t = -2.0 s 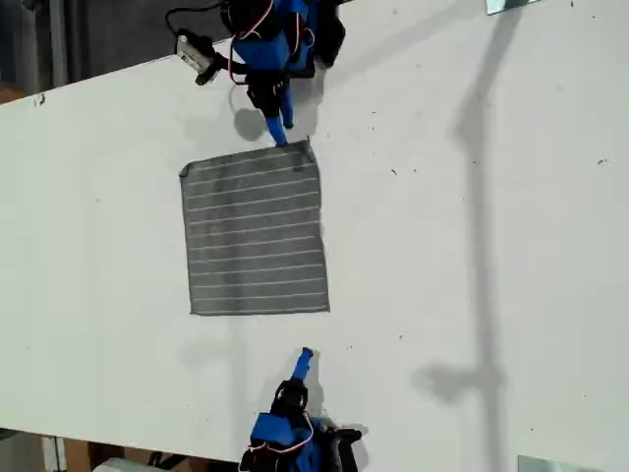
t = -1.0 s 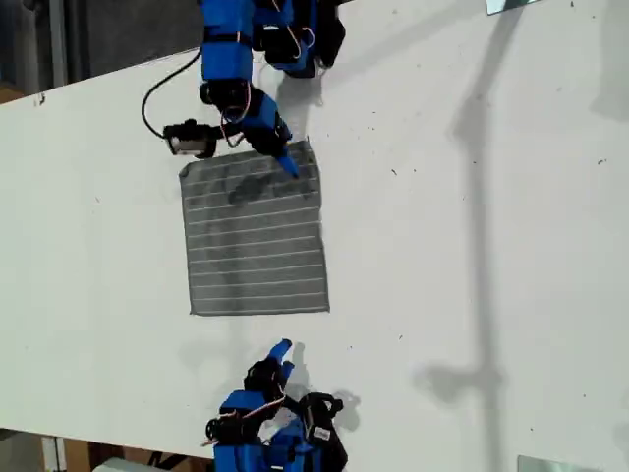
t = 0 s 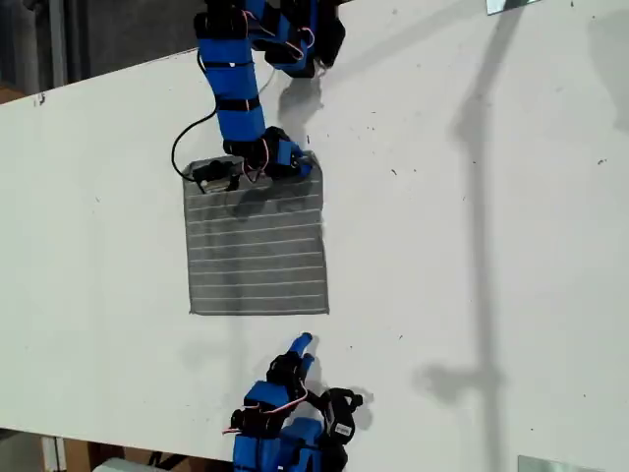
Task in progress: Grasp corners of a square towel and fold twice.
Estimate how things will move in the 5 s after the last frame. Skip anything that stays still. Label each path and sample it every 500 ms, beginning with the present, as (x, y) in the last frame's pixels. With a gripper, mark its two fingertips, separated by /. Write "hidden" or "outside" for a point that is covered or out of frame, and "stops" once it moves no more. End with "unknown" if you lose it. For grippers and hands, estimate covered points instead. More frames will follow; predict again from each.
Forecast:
gray striped towel: (255, 235) (256, 235) (261, 227) (271, 230) (301, 232) (341, 226) (333, 222) (308, 224) (278, 224) (276, 218) (279, 218)
robot's left gripper: (308, 350)/(308, 337) (316, 316)/(318, 300) (325, 313)/(326, 293) (326, 313)/(326, 313) (366, 322)/(366, 322) (408, 318)/(408, 318) (367, 297)/(367, 296) (288, 294)/(288, 294) (237, 301)/(237, 301) (241, 293)/(241, 292) (244, 297)/(244, 297)
robot's right gripper: (302, 149)/(300, 142) (305, 153)/(305, 153) (314, 152)/(314, 151) (323, 155)/(323, 155) (361, 154)/(361, 154) (412, 148)/(412, 148) (370, 159)/(369, 158) (295, 163)/(295, 163) (255, 154)/(255, 154) (243, 145)/(243, 145) (258, 145)/(258, 145)

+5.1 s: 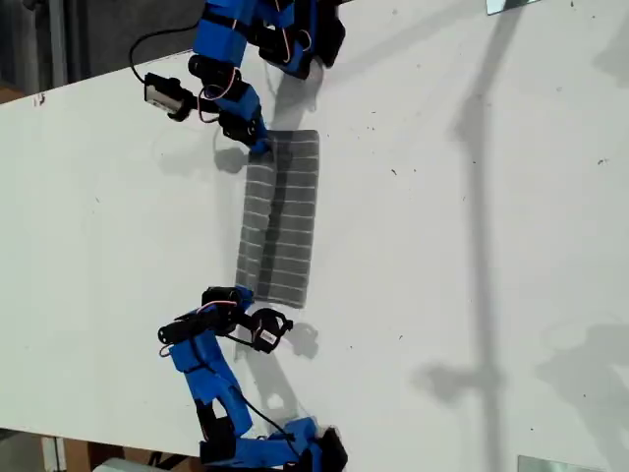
gray striped towel: (280, 218) (288, 216) (292, 215) (294, 210) (295, 198) (296, 186) (298, 181) (298, 179) (286, 207) (285, 220) (287, 231)
robot's left gripper: (246, 299)/(246, 298) (281, 297)/(281, 297) (291, 302)/(293, 293) (282, 318)/(286, 300) (278, 340)/(280, 323) (289, 351)/(289, 336) (313, 370)/(308, 358) stops
robot's right gripper: (261, 144)/(261, 144) (290, 137)/(290, 137) (302, 128)/(304, 111) (292, 118)/(299, 84) (296, 125)/(296, 88) (296, 112)/(296, 111) (297, 114)/(297, 114) (293, 120)/(294, 120) (266, 187)/(266, 187) (284, 245)/(284, 244) (278, 250)/(271, 229)

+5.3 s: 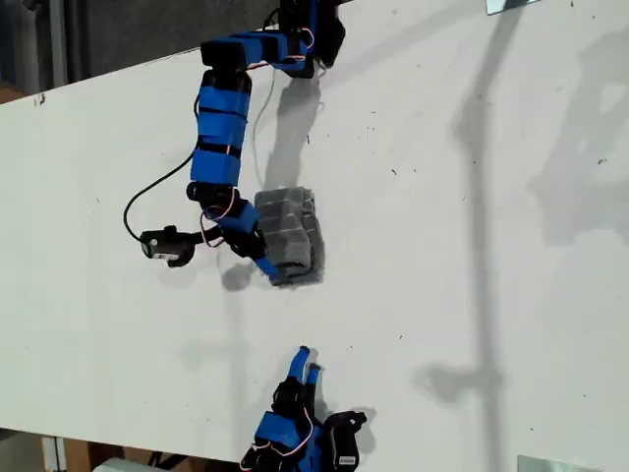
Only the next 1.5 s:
robot's left gripper: (316, 366)/(311, 355) (313, 365)/(308, 354) (300, 365)/(295, 354) (301, 364)/(298, 353)
robot's right gripper: (260, 256)/(253, 235) (250, 208)/(248, 182) (294, 126)/(298, 113) (287, 123)/(292, 111)

